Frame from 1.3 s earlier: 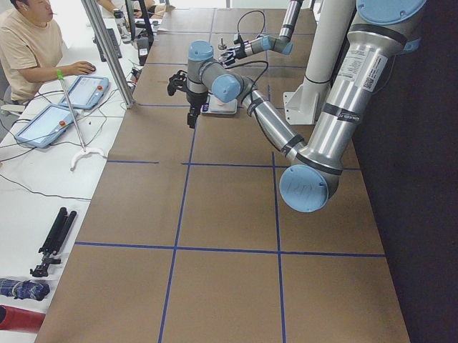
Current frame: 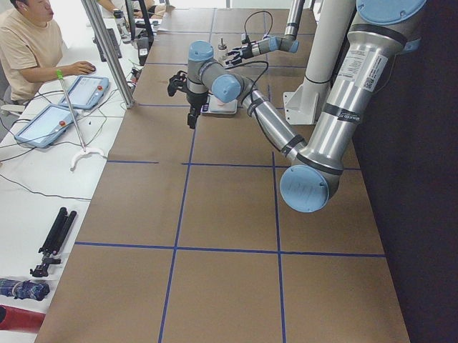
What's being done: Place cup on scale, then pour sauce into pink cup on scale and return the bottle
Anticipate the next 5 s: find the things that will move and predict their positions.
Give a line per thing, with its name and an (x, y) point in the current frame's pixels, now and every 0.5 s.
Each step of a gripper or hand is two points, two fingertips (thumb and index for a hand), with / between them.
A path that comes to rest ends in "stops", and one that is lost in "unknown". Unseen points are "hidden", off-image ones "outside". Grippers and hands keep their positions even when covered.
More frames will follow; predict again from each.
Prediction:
robot's left gripper: (193, 129)/(198, 116) (193, 129)/(198, 116) (193, 129)/(198, 116) (194, 129)/(199, 116) (191, 134)/(198, 122) (171, 151)/(181, 139) (149, 189)/(162, 173) (157, 213)/(169, 191) (176, 232)/(183, 208) (179, 232)/(186, 208) (182, 231)/(190, 207)
robot's right gripper: (227, 64)/(228, 56) (232, 63)/(232, 55) (237, 57)/(237, 50) (239, 53)/(237, 46) (224, 40)/(222, 34) (208, 24)/(207, 19) (206, 14)/(204, 9) (212, 12)/(210, 8) (219, 3)/outside (234, 4)/outside (236, 5)/outside

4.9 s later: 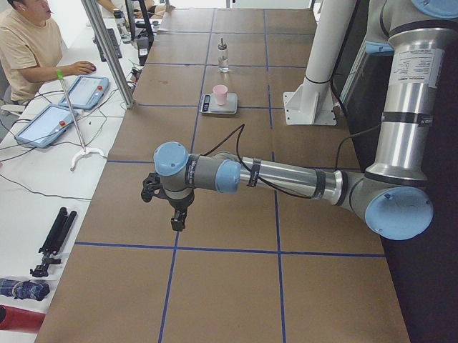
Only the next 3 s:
seated person's hand: (87, 66)/(96, 68) (87, 66)/(96, 68) (78, 66)/(85, 68) (63, 64)/(67, 69) (53, 64)/(56, 70) stops
robot's left gripper: (182, 227)/(190, 204) (168, 253)/(179, 227) (169, 259)/(180, 232) (179, 253)/(189, 227) (186, 252)/(196, 226) (192, 247)/(202, 223) (193, 251)/(202, 226)

